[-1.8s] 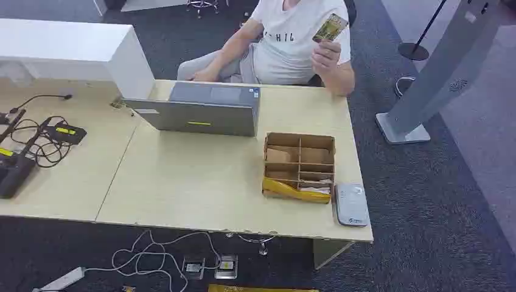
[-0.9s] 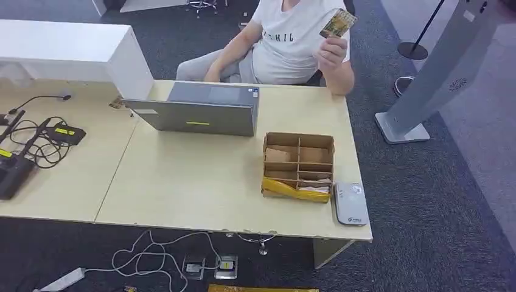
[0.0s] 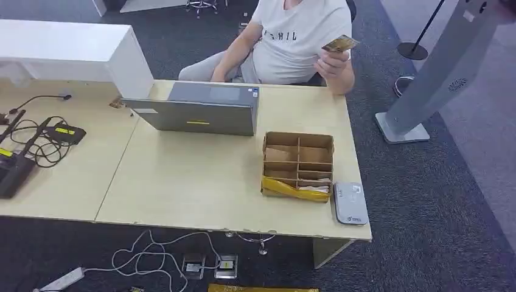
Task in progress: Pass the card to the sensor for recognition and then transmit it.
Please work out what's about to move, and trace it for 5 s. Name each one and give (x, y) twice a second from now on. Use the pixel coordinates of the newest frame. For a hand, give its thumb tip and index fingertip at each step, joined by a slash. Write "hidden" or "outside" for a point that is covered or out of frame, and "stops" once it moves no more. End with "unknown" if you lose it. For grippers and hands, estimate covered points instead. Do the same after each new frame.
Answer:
yellow printed card: (340, 44) (312, 39) (329, 66) (374, 79) (404, 91) (410, 97) (413, 99) (405, 126) (392, 166) (385, 187) (374, 194)
robot hand: outside outside (413, 87)/(392, 50) (418, 91)/(411, 39) (423, 100)/(418, 46) (422, 102)/(414, 72) (417, 104)/(412, 93) (408, 130)/(404, 118) (394, 168)/(392, 157) (388, 189)/(386, 177) (377, 196)/(373, 186)
human hand on the right: (332, 48)/(325, 52) (314, 47)/(310, 52) (329, 67)/(325, 73) (369, 77)/(370, 84) (400, 86)/(400, 95) (408, 91)/(403, 100) (408, 93)/(403, 102) (352, 72)/(348, 81) (270, 40)/(266, 47) (263, 51)/(259, 57) (261, 54)/(258, 59)

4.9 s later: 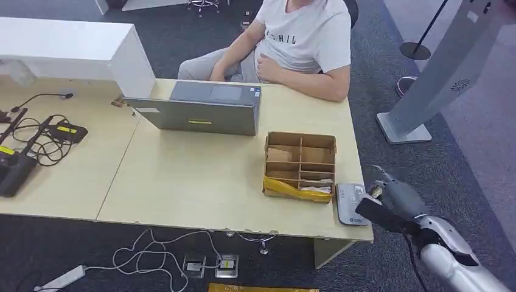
yellow printed card: (374, 194) (375, 196) (382, 189) (406, 145) (407, 109) (369, 115) (334, 105) (288, 86) (276, 95) (284, 104) (284, 103)
robot hand: (377, 196)/(373, 186) (378, 198)/(373, 188) (385, 191)/(382, 180) (412, 144)/(407, 134) (414, 108)/(407, 97) (374, 118)/(368, 105) (363, 127)/(357, 102) (371, 138)/(366, 102) (381, 153)/(376, 119) (375, 176)/(368, 129) (341, 189)/(336, 147)
human hand on the right: (261, 54)/(258, 60) (262, 52)/(258, 59) (262, 49)/(258, 56) (279, 42)/(274, 48) (311, 53)/(323, 66) (332, 86)/(362, 105) (321, 93)/(329, 103) (291, 82)/(287, 88) (275, 91)/(271, 97) (278, 102)/(278, 108) (276, 100)/(275, 107)
human hand on the left: (210, 79)/(214, 85) (210, 79)/(214, 85) (210, 79)/(214, 85) (210, 79)/(214, 85) (210, 79)/(214, 85) (210, 79)/(214, 85) (210, 79)/(214, 85) (210, 79)/(214, 85) (211, 79)/(214, 85) (214, 79)/(216, 85) (222, 79)/(224, 85)

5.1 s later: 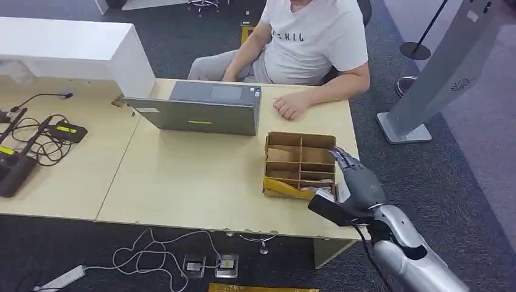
beige printed card: (317, 183) (317, 183) (317, 183) (317, 183) (317, 182) (317, 182) (318, 165) (343, 72) (331, 78) (321, 80) (305, 75)
robot hand: (334, 191)/(329, 151) (323, 190)/(318, 152) (321, 191)/(316, 148) (320, 193)/(314, 151) (319, 191)/(313, 161) (319, 188)/(312, 171) (322, 171)/(315, 159) (351, 69)/(343, 61) (332, 83)/(330, 72) (323, 97)/(324, 74) (337, 103)/(341, 59)
human hand on the right: (276, 100)/(274, 106) (276, 100)/(273, 106) (277, 100)/(276, 106) (277, 99)/(276, 106) (278, 98)/(277, 106) (278, 97)/(278, 106) (278, 96)/(278, 106) (282, 90)/(281, 101) (304, 85)/(302, 96) (316, 79)/(311, 88) (305, 70)/(300, 77)
human hand on the left: (223, 79)/(226, 85) (231, 78)/(220, 79) (239, 82)/(227, 85) (228, 82)/(216, 83) stops

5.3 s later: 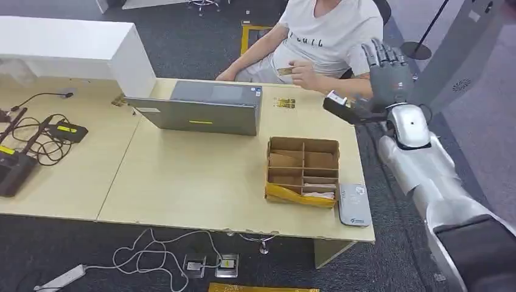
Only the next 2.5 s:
beige printed card: (288, 71) (285, 71) (282, 72) (305, 76) (328, 150) (319, 184)
human hand on the right: (291, 64)/(291, 71) (288, 66)/(286, 73) (285, 69)/(280, 75) (313, 71)/(308, 76) (341, 140)/(337, 148) (328, 179)/(322, 191)

